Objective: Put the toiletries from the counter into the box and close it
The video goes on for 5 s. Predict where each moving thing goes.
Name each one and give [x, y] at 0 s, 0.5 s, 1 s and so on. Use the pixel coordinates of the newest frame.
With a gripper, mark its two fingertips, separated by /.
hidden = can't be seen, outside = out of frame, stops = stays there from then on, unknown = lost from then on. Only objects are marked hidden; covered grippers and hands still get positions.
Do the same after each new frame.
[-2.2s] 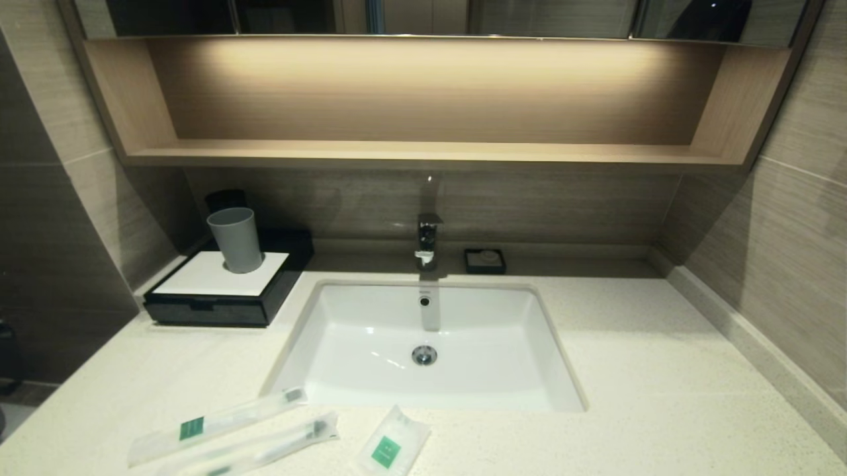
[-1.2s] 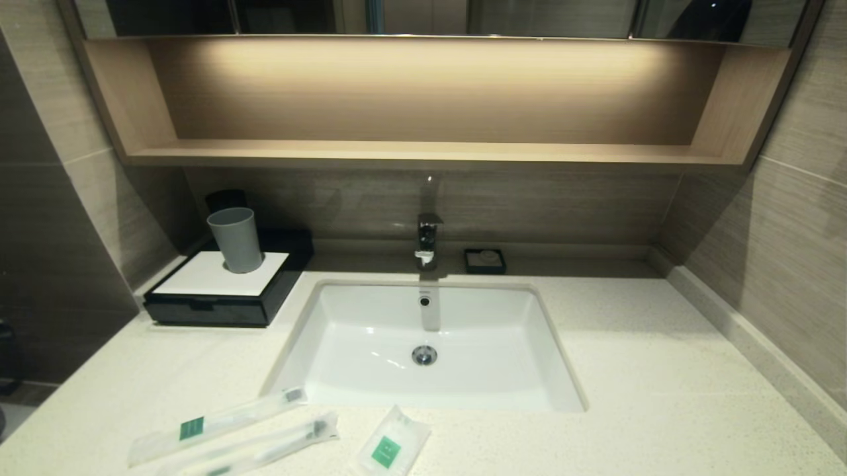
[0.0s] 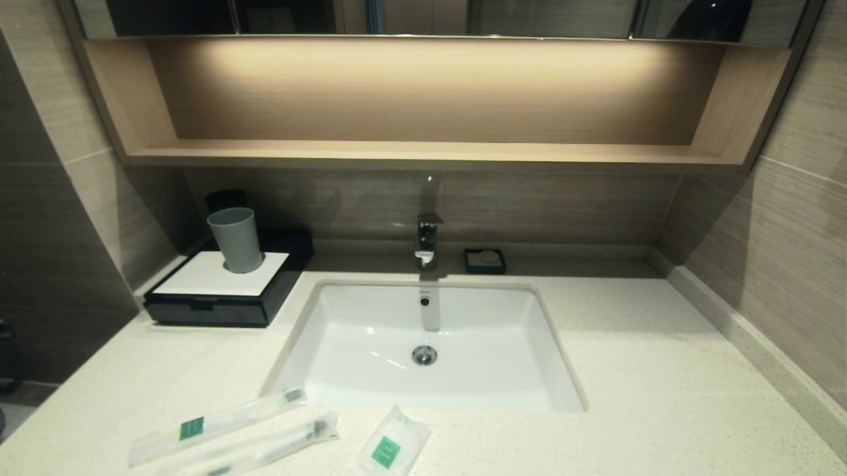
robot's left gripper: outside outside outside outside outside outside [84, 281]/[86, 281] [150, 276]/[152, 276] [159, 293]/[161, 293] [164, 301]/[166, 301] [173, 307]/[175, 307]

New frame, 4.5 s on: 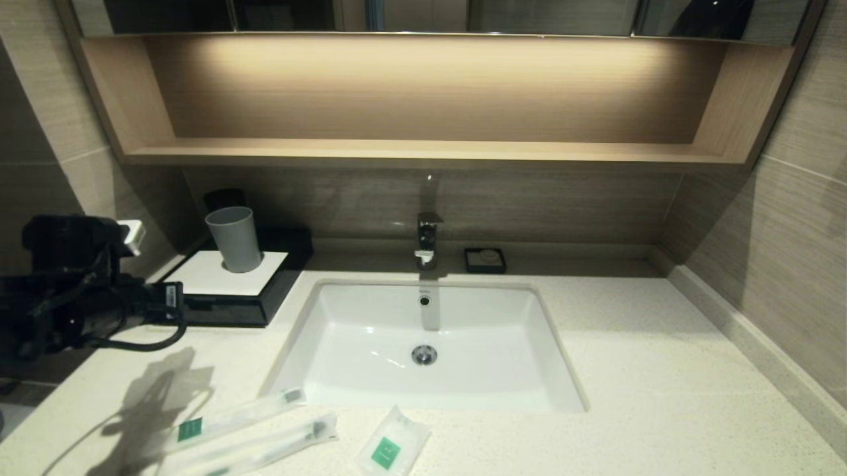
robot's left gripper: [164, 300]/[166, 300] [173, 308]/[175, 308] [173, 309]/[175, 309] [180, 314]/[182, 313] [184, 311]/[186, 311] [191, 310]/[192, 310] [186, 312]/[188, 312] [179, 318]/[181, 318] [181, 322]/[183, 322] [186, 318]/[187, 318] [188, 316]/[189, 315]

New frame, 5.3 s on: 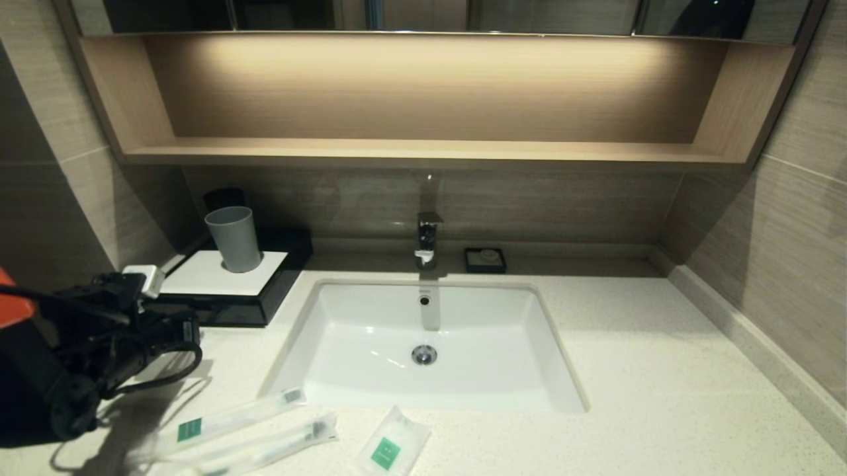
robot's left gripper: [190, 315]/[192, 315] [192, 312]/[194, 312] [194, 312]/[195, 312] [196, 311]/[198, 311] [197, 309]/[199, 309] [198, 307]/[199, 307] [199, 307]/[201, 307] stops

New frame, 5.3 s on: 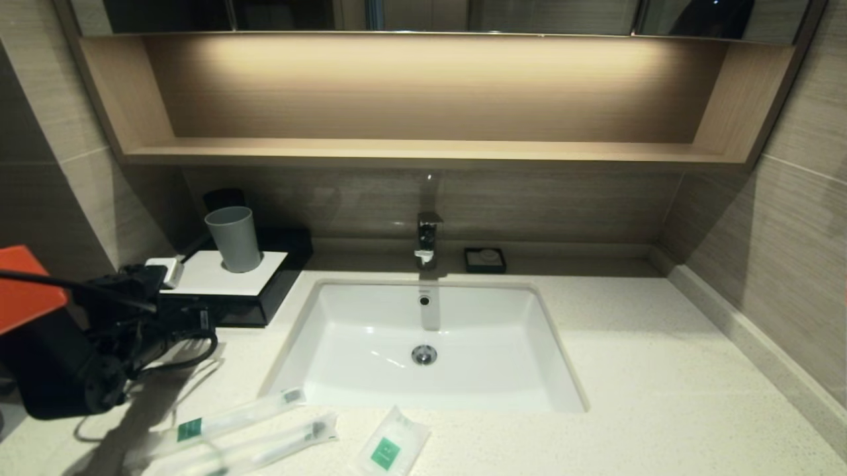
black box drawer: [229, 280] [229, 281] [226, 285] [222, 290] [217, 296] [212, 302] [205, 311] [198, 319] [191, 328] [187, 332] [186, 334]
robot's left gripper: [205, 309]/[206, 309] [204, 312]/[206, 312] [203, 316]/[204, 316] [200, 323]/[202, 323] [196, 328]/[198, 328] [192, 334]/[193, 334] [187, 343]/[189, 343] [182, 354]/[183, 354] [172, 364]/[174, 364] stops

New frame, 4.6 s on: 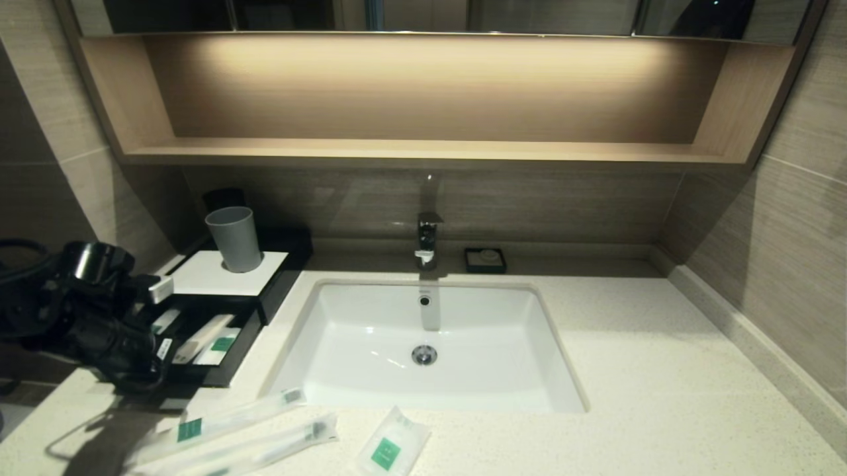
robot's left gripper: [167, 369]/[169, 369] [167, 358]/[168, 359] [169, 332]/[171, 332] [150, 328]/[152, 328] [139, 333]/[141, 333] [133, 333]/[135, 333] [132, 318]/[134, 317] [151, 308]/[152, 308] [204, 292]/[206, 292] [242, 332]/[243, 333] [225, 387]/[226, 389]

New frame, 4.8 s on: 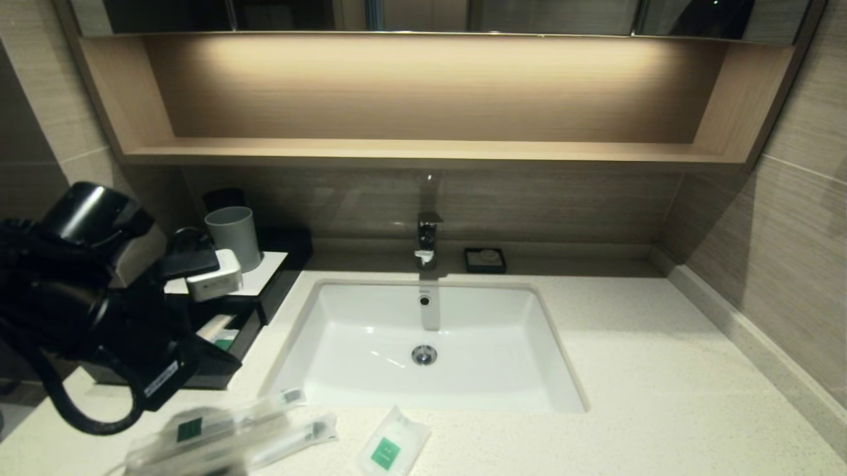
robot's left gripper: [234, 366]/[235, 368] [210, 408]/[211, 410] [181, 444]/[181, 446] [198, 452]/[198, 454] [245, 442]/[245, 444] [260, 444]/[259, 454] [223, 441]/outside [184, 452]/outside [177, 431]/outside [171, 434]/outside [167, 440]/outside

